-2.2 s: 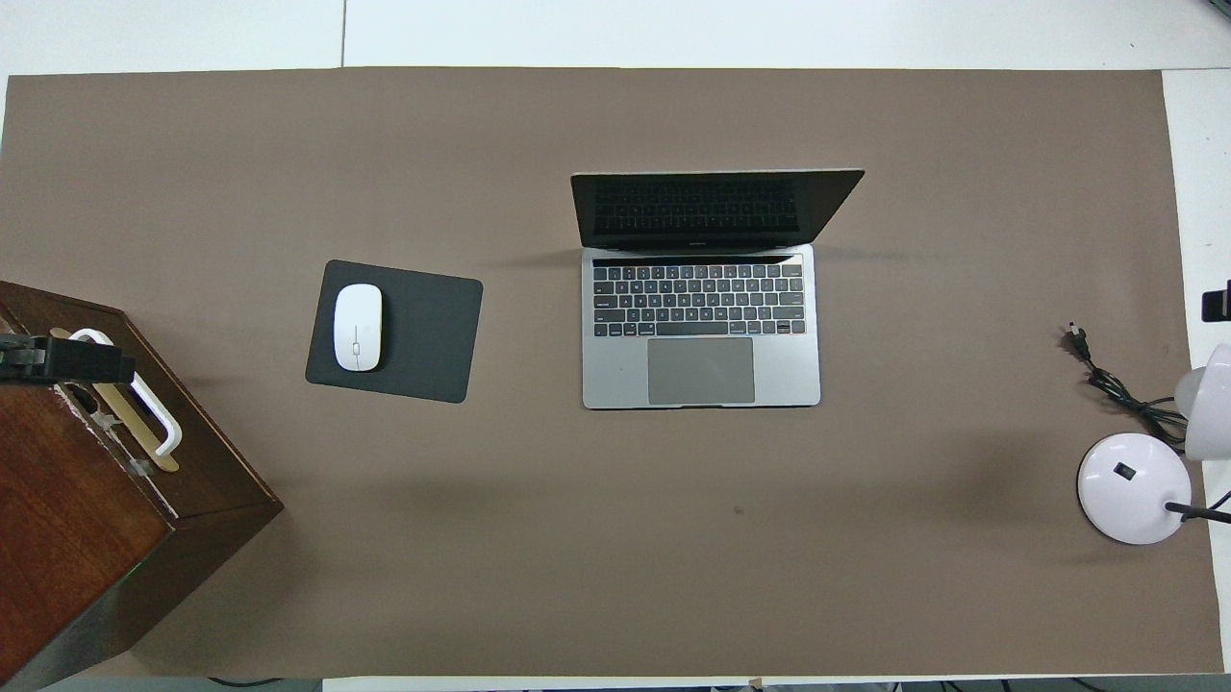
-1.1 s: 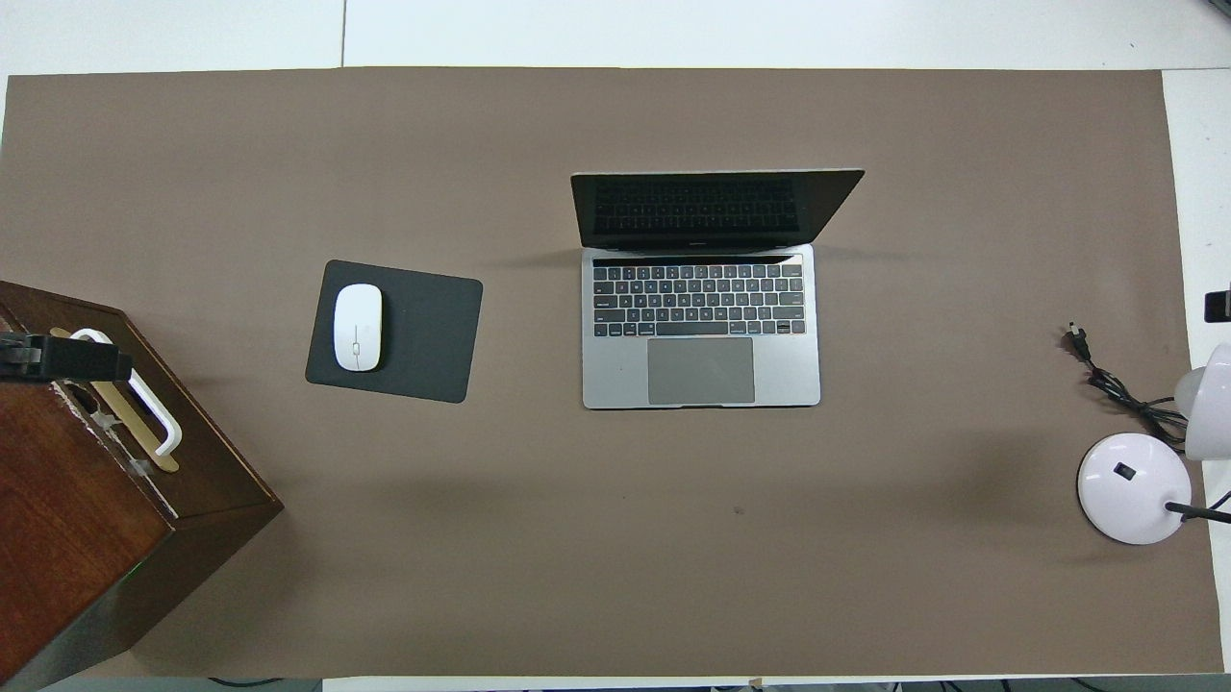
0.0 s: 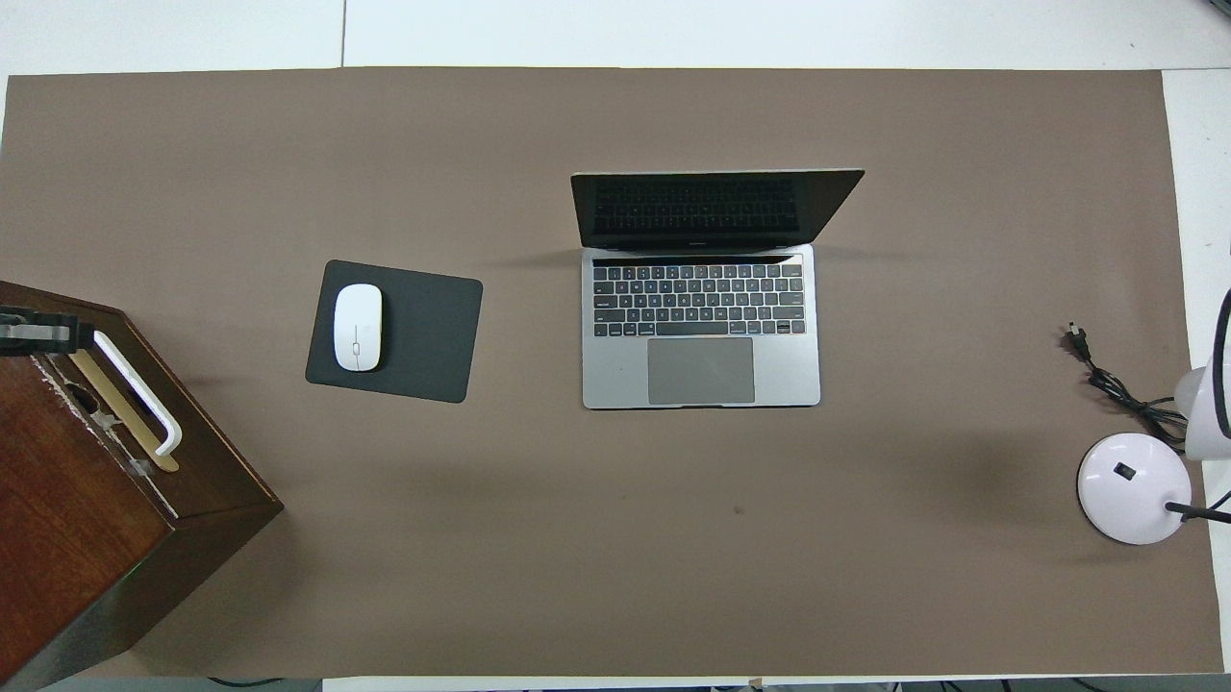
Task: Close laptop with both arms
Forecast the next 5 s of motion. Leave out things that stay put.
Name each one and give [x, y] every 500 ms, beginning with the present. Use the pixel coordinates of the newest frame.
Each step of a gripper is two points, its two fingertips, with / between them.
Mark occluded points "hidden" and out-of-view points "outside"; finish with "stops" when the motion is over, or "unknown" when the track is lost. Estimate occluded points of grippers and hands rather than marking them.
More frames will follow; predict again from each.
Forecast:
robot's left gripper: [79, 332]/[78, 332] [171, 286]/[170, 286] [290, 302]/[289, 302] [373, 330]/[372, 330] [439, 349]/[438, 349] [508, 355]/[507, 354] [554, 352]/[554, 352] [569, 356]/[568, 356] [582, 361]/[582, 361] [595, 372]/[595, 371] [602, 377]/[601, 377]
robot's right gripper: outside outside [1142, 94]/[1141, 94] [992, 69]/[991, 69] [883, 78]/[882, 78] [831, 104]/[830, 104] [809, 129]/[808, 129] [795, 146]/[794, 146] stops

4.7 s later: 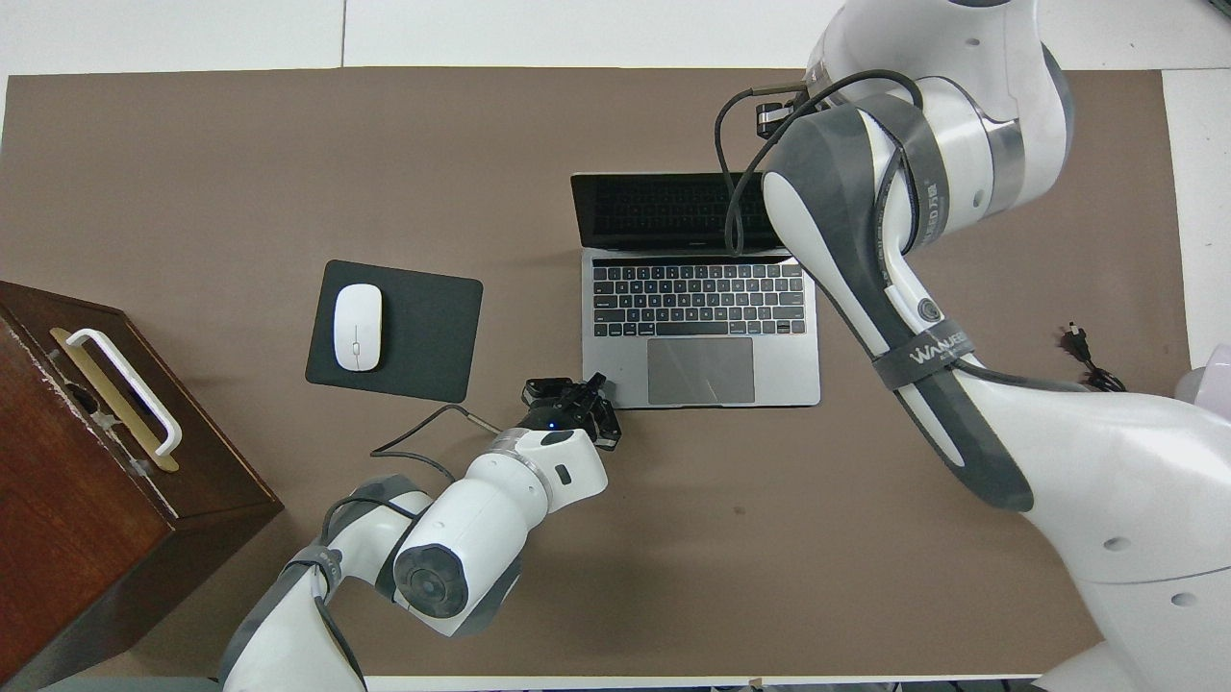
silver laptop: [706, 288] [706, 288] [706, 291] [706, 302] [704, 323] stops
robot's right gripper: [800, 145]/[799, 145] [789, 148]/[789, 148] [742, 165]/[742, 165] [714, 190]/[713, 190] [736, 233]/[735, 233] [736, 258]/[736, 258] [724, 264]/[723, 264] [717, 267]/[717, 267] [713, 272]/[713, 272] stops

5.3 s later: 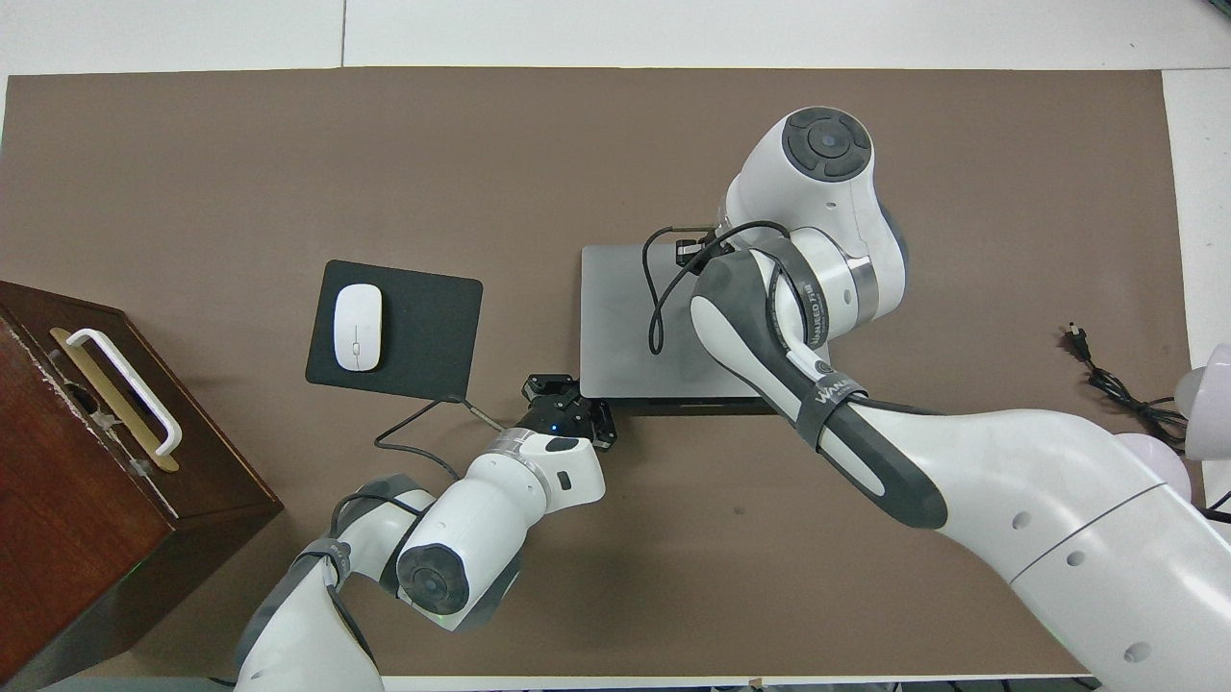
robot's left gripper: [598, 374]/[597, 373] [598, 374]/[597, 373] [594, 369]/[593, 369] [579, 368]/[579, 367] [561, 383]/[560, 383] [540, 422]/[539, 422] [489, 439]/[488, 438] [380, 405]/[379, 405] [301, 378]/[240, 365] [192, 349]/[89, 346] [113, 316]/[0, 320]
robot's right gripper: [711, 275]/[711, 275] [709, 273]/[708, 273] [784, 240]/[783, 240] [950, 215]/[949, 215] [1139, 188]/[1057, 203] [1189, 185]/[1083, 194] [1165, 206]/[1064, 210] [1168, 217]/[1065, 221] [1159, 241]/[1055, 243] [1103, 251]/[997, 262] [1032, 244]/[931, 258]

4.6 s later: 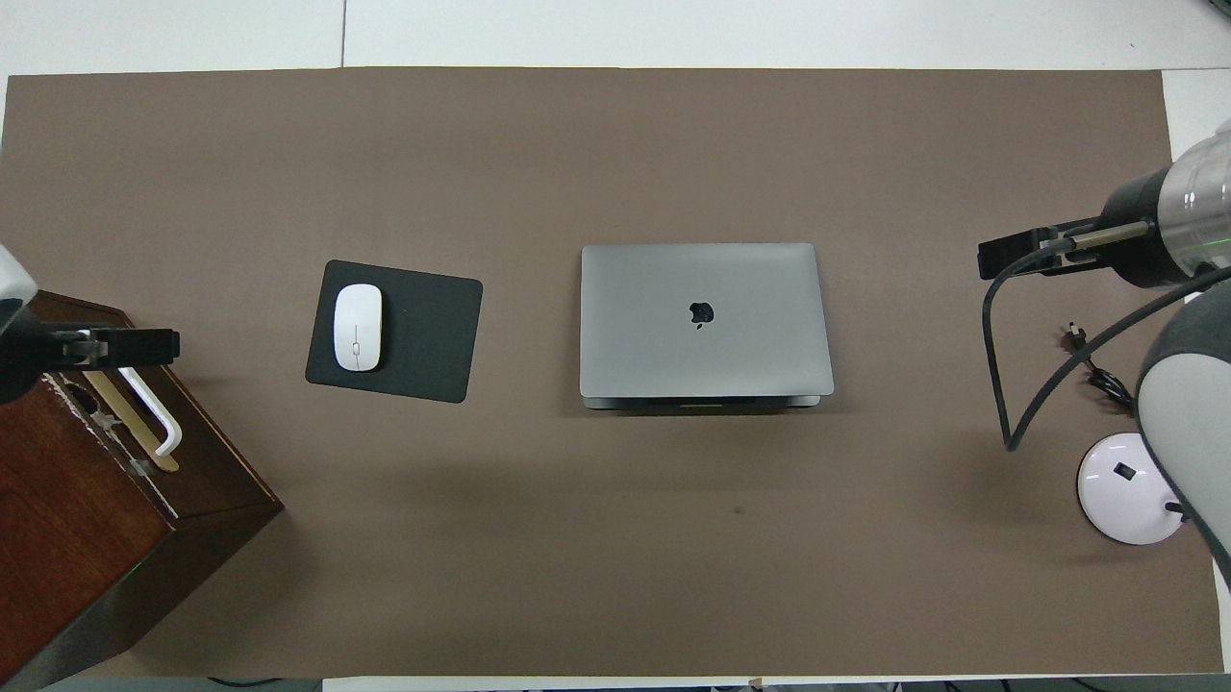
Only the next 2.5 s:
robot's left gripper: [161, 339]/[56, 341] [97, 311]/outside [65, 296]/outside [124, 292]/[18, 301] [134, 296]/[30, 301] [133, 295]/[29, 301]
robot's right gripper: [1088, 251]/[984, 264] [1024, 247]/[922, 260] [1075, 251]/[968, 260] [1086, 250]/[978, 258] stops

